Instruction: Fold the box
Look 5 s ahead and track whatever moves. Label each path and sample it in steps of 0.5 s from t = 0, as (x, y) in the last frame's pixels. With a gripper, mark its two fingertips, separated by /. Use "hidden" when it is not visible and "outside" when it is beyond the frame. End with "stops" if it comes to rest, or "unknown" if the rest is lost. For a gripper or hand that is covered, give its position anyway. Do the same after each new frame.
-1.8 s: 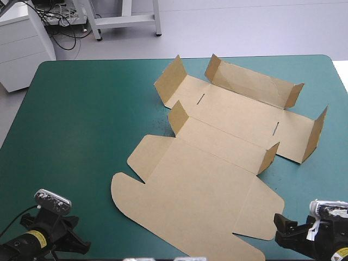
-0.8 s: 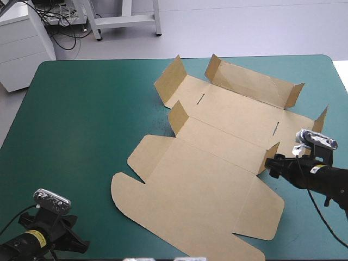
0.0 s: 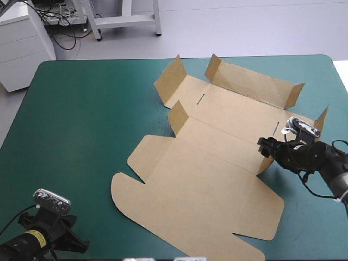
brown cardboard box: (219, 160) (219, 160) (217, 161) (211, 154) (204, 147) (197, 139) (188, 140) (183, 153) (185, 168) (186, 172) (186, 172)
left gripper: (60, 228)/(72, 233) (60, 228)/(72, 233) (60, 228)/(72, 233) (60, 228)/(72, 233) (60, 228)/(72, 233) (60, 228)/(72, 233) (55, 200)/(62, 203) (49, 184)/(58, 187) (47, 181)/(58, 185) (48, 177)/(59, 180) (50, 173)/(57, 175)
right gripper: (264, 150)/(273, 158) (268, 154)/(272, 157) (269, 140)/(272, 141) (248, 120)/(251, 120) (223, 99)/(225, 98) (198, 79)/(199, 76) (188, 86)/(188, 83) (180, 99)/(180, 97) (177, 111)/(179, 108) (195, 103)/(200, 96) (227, 94)/(234, 85)

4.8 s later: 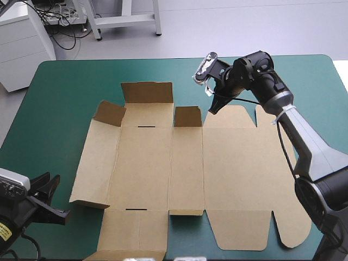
left gripper: (48, 173)/(59, 176) (55, 170)/(61, 172) (64, 159)/(69, 161) (73, 143)/(78, 145) (82, 128)/(86, 130) (76, 132)/(79, 134) (69, 137)/(70, 140) (67, 145)/(63, 150) (86, 164)/(64, 176) (100, 167)/(81, 179) (104, 170)/(92, 178)
right gripper: (212, 92)/(221, 81) (263, 98)/(268, 93) (293, 116)/(298, 114) (302, 144)/(306, 143) (310, 172)/(314, 171) (310, 175)/(314, 174) stops

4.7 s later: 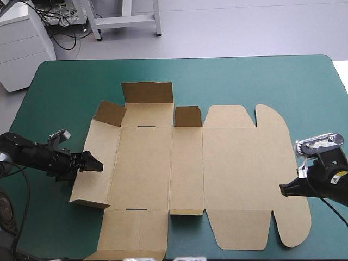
brown cardboard box: (186, 172) (187, 172) (187, 172) (185, 168) (175, 153) (191, 158) (203, 164) (191, 169) (183, 174) (179, 178) (179, 178)
left gripper: (103, 167)/(85, 178) (105, 171)/(96, 178) (107, 174)/(104, 177) (103, 169)/(102, 172) (95, 144)/(94, 147) (123, 122)/(123, 122) (152, 106)/(153, 103) (169, 106)/(169, 103) (171, 115)/(172, 111) (171, 124)/(172, 120) (172, 124)/(173, 120)
right gripper: (310, 176)/(314, 175) (310, 176)/(314, 175) (310, 176)/(314, 175) (310, 176)/(314, 175) (310, 176)/(314, 175) (305, 169)/(318, 168) (301, 163)/(323, 162) (303, 162)/(329, 160) (303, 160)/(329, 158) (303, 159)/(330, 157) (304, 130)/(334, 135)

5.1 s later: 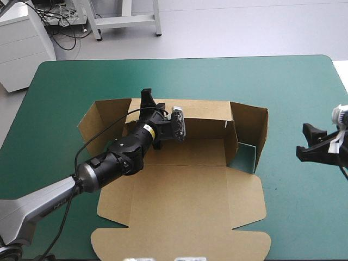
left gripper: (172, 124)/(173, 120) (172, 124)/(173, 120) (172, 124)/(173, 120) (172, 123)/(173, 120) (172, 123)/(173, 119) (172, 123)/(173, 119) (172, 123)/(173, 119) (172, 123)/(173, 119) (172, 122)/(173, 119) (172, 122)/(172, 119) (174, 131)/(173, 122)
right gripper: (304, 125)/(335, 130) (284, 110)/(307, 113) (264, 95)/(279, 96) (254, 99)/(265, 100) (252, 118)/(262, 120) (244, 131)/(256, 135) (232, 140)/(247, 145) (221, 149)/(239, 156) (215, 145)/(230, 150) (224, 139)/(234, 140) (227, 132)/(233, 133)

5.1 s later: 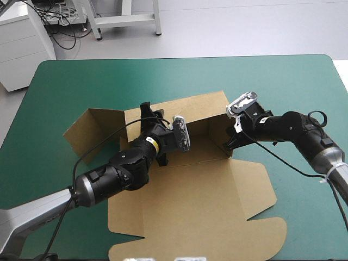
brown cardboard box: (181, 181) (204, 179) (204, 178) (204, 178) (205, 178) (207, 177) (207, 170) (206, 167) (204, 165) (205, 161) (218, 142)
left gripper: (175, 133)/(173, 123) (181, 145)/(176, 122) (175, 139)/(171, 120) (128, 107)/(132, 104) (81, 90)/(87, 93) (64, 92)/(68, 95) (64, 93)/(68, 96) (66, 94)/(70, 96) (68, 95)/(72, 98) (71, 96)/(74, 99) (74, 97)/(78, 99)
right gripper: (227, 131)/(233, 131) (238, 125)/(242, 125) (239, 125)/(243, 124) (239, 125)/(243, 124) (240, 122)/(244, 122) (244, 120)/(248, 119) (240, 111)/(244, 110) (236, 111)/(240, 111) (232, 115)/(236, 114) (233, 115)/(237, 114) (258, 93)/(262, 92)

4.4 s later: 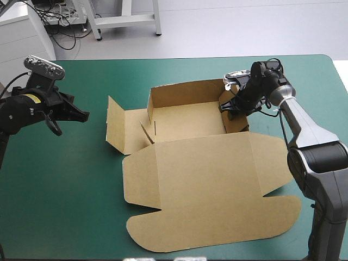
brown cardboard box: (203, 164) (216, 145) (229, 126) (239, 112) (240, 113) (241, 115) (245, 114) (251, 113) (243, 111) (234, 110) (217, 105)
left gripper: (70, 96)/(74, 98) (74, 97)/(78, 99) (78, 97)/(81, 100) (90, 98)/(93, 100) (129, 97)/(131, 99) (149, 82)/(150, 85) (153, 82)/(154, 85) (155, 81)/(156, 85) (160, 79)/(160, 83) (165, 77)/(165, 81) (167, 70)/(165, 74)
right gripper: (229, 118)/(234, 117) (254, 96)/(259, 96) (279, 74)/(284, 74) (298, 57)/(302, 57) (298, 57)/(303, 56) (295, 58)/(300, 58) (299, 59)/(303, 58) (298, 58)/(302, 58) (285, 58)/(289, 57) (272, 58)/(276, 57) (259, 57)/(263, 57)

